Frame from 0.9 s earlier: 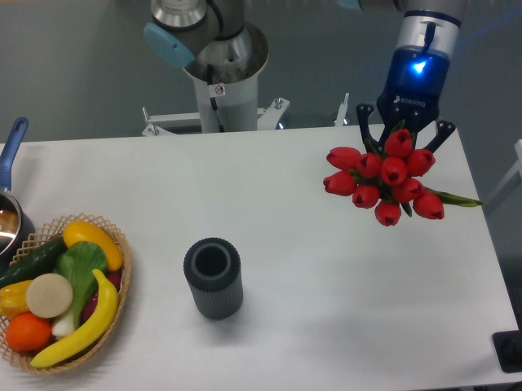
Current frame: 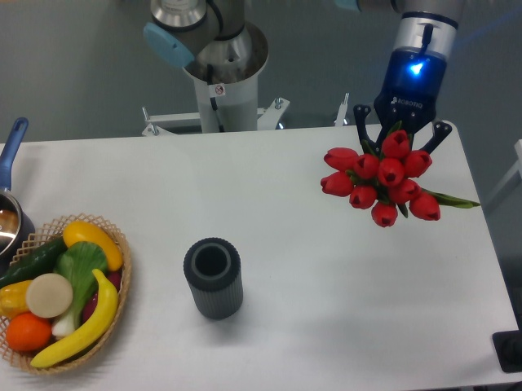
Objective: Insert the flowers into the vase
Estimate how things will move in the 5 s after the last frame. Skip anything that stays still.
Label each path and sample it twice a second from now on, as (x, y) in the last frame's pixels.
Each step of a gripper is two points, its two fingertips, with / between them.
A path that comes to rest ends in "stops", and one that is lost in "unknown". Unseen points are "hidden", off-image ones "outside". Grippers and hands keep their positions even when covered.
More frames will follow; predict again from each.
red tulip bouquet: (386, 178) (372, 167) (330, 158) (264, 152) (218, 153) (199, 165) (198, 182) (199, 200) (208, 219) (209, 233) (211, 242)
gripper: (395, 185)/(372, 179) (387, 187)/(363, 180) (345, 185)/(321, 174) (274, 192)/(253, 176) (225, 191)/(207, 172) (206, 207)/(190, 187) (204, 219)/(189, 199) (199, 228)/(185, 208) (209, 243)/(195, 222) (210, 250)/(196, 232) (214, 258)/(200, 240)

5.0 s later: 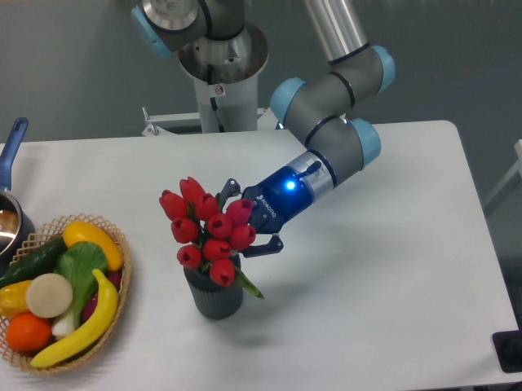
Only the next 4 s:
red tulip bouquet: (211, 242) (213, 249) (213, 254) (218, 253) stops
gripper: (214, 258)/(200, 240) (218, 264)/(204, 246) (219, 268)/(205, 250) (228, 274)/(202, 240) (234, 274)/(202, 232) (241, 270)/(208, 230) (259, 258)/(224, 222) (333, 217)/(291, 193) (427, 136)/(382, 122)

